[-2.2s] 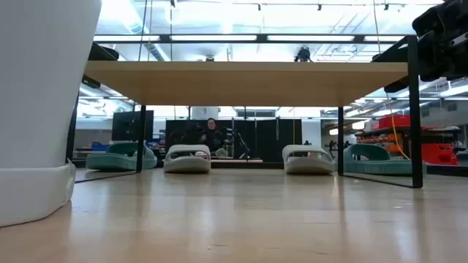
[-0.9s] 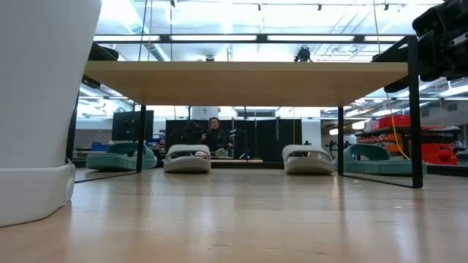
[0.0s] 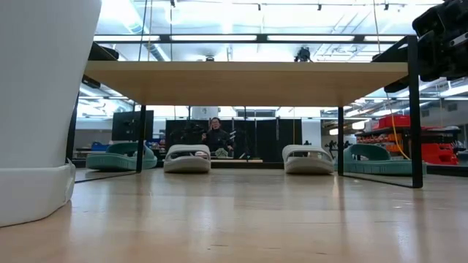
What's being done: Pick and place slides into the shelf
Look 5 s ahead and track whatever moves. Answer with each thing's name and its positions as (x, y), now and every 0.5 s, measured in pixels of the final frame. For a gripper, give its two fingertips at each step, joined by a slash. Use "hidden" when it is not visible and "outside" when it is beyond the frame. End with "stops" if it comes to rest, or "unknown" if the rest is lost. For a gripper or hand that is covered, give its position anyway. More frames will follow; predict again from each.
robot's left gripper: (122, 62)/(120, 60) (122, 62)/(120, 61) (122, 62)/(120, 61) (122, 62)/(120, 60) (122, 62)/(120, 61) (122, 62)/(120, 61) (122, 62)/(120, 60) (124, 64)/(123, 63) (125, 57)/(124, 55) (127, 37)/(126, 32) outside
robot's right gripper: (373, 60)/(372, 60) (373, 60)/(372, 60) (373, 60)/(372, 60) (373, 60)/(372, 60) (373, 60)/(372, 60) (373, 61)/(372, 62) (373, 61)/(372, 62) (373, 65)/(372, 65) (372, 66)/(371, 67) (361, 36)/(361, 38) outside

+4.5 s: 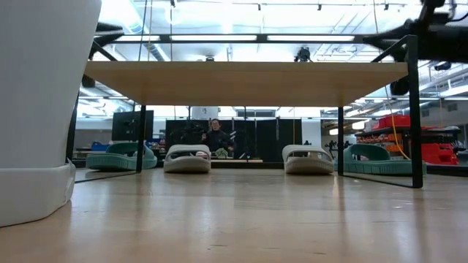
robot's left gripper: (127, 37)/(126, 32) outside (139, 7)/(147, 1) (122, 39)/(128, 38) stops
robot's right gripper: (361, 36)/(361, 38) outside outside (372, 46)/(377, 46) (372, 100)/(381, 100) (364, 122)/(379, 123) (364, 144)/(389, 143) (366, 156)/(392, 155) (365, 167)/(390, 166) (366, 165)/(380, 168) (372, 159)/(376, 160)

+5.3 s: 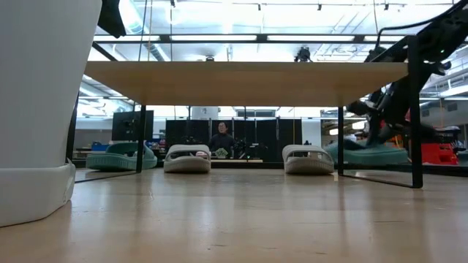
green slide sandal: (364, 153) (336, 107) (308, 57) (309, 62) (311, 66) (324, 68) (329, 67) (334, 61) (336, 61) stops
robot's right gripper: (365, 144)/(369, 146) (338, 98)/(340, 99) (312, 56)/(313, 58) (311, 65)/(313, 67) (306, 77)/(309, 79) (319, 83)/(322, 84) (320, 83)/(323, 85) (329, 84)/(332, 85) (327, 83)/(333, 86) (324, 77)/(338, 83) (325, 72)/(340, 79)

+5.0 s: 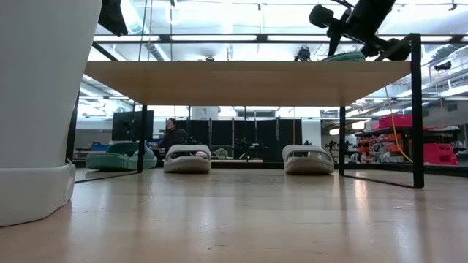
robot's left gripper: (123, 39)/(129, 38) (123, 39)/(129, 38) (123, 39)/(129, 38) (123, 39)/(129, 38) (124, 39)/(129, 38) (122, 74)/(128, 73) (99, 92)/(107, 91) (102, 103)/(113, 101) (105, 110)/(119, 106) (106, 130)/(133, 124) (105, 141)/(130, 140)
robot's right gripper: (325, 72)/(339, 79) (325, 72)/(340, 79) (324, 72)/(341, 80) (319, 69)/(346, 82) (323, 58)/(348, 72) (333, 33)/(355, 43) stops

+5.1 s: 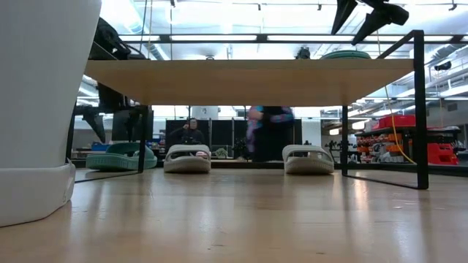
green slide sandal: (122, 158) (122, 159) (128, 159) (131, 148) (133, 136) (146, 90) (169, 44) (195, 9) (216, 7) (240, 24) (249, 35)
robot's left gripper: (107, 143)/(132, 143) (112, 159)/(137, 158) (120, 162)/(139, 160) (126, 161)/(129, 161) (130, 133)/(132, 132) (135, 88)/(136, 87) (161, 38)/(162, 36) (194, 19)/(195, 17) (204, 14)/(205, 12) (225, 46)/(227, 44) (229, 63)/(231, 62)

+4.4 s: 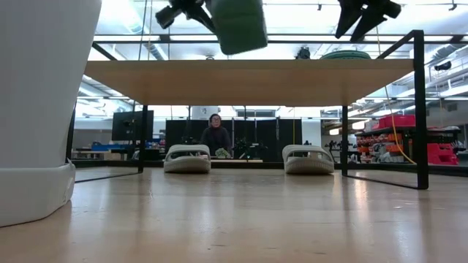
green slide sandal: (238, 22) (247, 33) (257, 44) (267, 56) (270, 57) (275, 59) (281, 62) stops
robot's left gripper: (222, 41)/(225, 39) (227, 59)/(229, 58) (231, 67)/(234, 65) (238, 75)/(241, 73) (242, 77)/(245, 76) (245, 81)/(247, 80) (248, 85)/(251, 83) (244, 86)/(256, 79) (245, 86)/(265, 74) (246, 86)/(266, 73) (240, 88)/(264, 74)

